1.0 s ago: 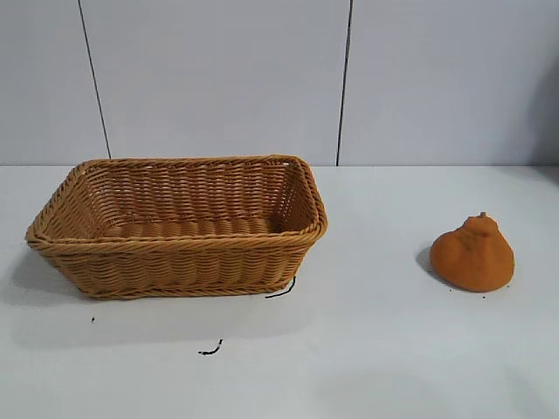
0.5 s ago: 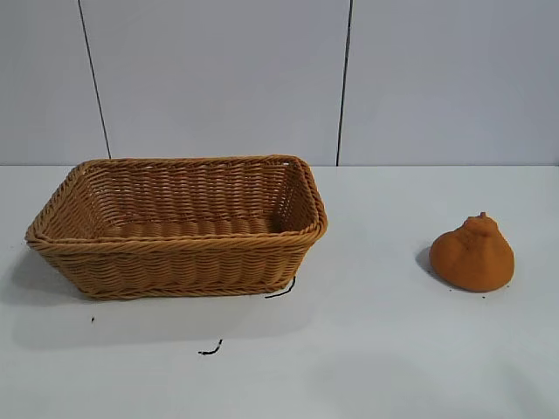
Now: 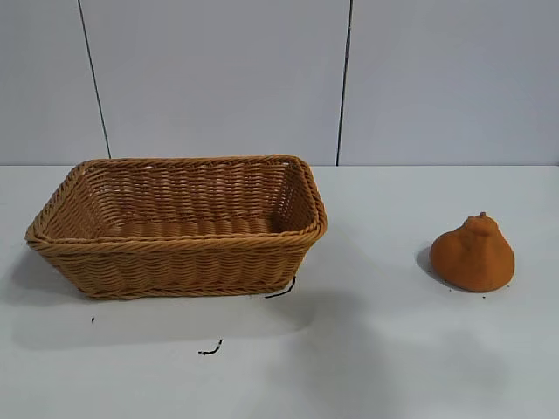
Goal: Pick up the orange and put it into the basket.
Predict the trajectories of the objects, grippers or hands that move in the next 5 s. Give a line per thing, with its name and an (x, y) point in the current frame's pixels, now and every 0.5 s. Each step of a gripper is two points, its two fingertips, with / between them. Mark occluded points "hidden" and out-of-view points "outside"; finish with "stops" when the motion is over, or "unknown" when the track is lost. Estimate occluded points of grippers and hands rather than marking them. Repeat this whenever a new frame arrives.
orange with knobby top: (473, 255) (473, 255) (473, 255) (472, 239) (462, 194) (426, 104) (289, 65) (207, 145) (192, 223) (191, 230) (191, 230)
black robot gripper: outside (485, 140)/(557, 149) (440, 212)/(525, 221) (437, 242)/(509, 245) (447, 201)/(490, 193) (420, 113)/(449, 98) (286, 79)/(313, 64) (196, 145)/(240, 130) (163, 194)/(237, 183) (255, 118)/(326, 113) (410, 110)/(481, 110)

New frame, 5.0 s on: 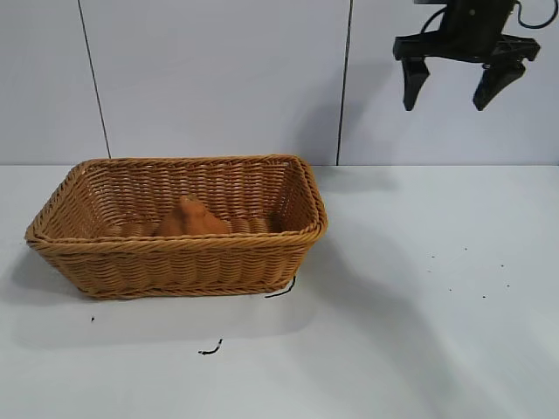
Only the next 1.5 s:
black robot gripper: (409, 110)/(480, 110) (425, 108)/(497, 112) outside outside

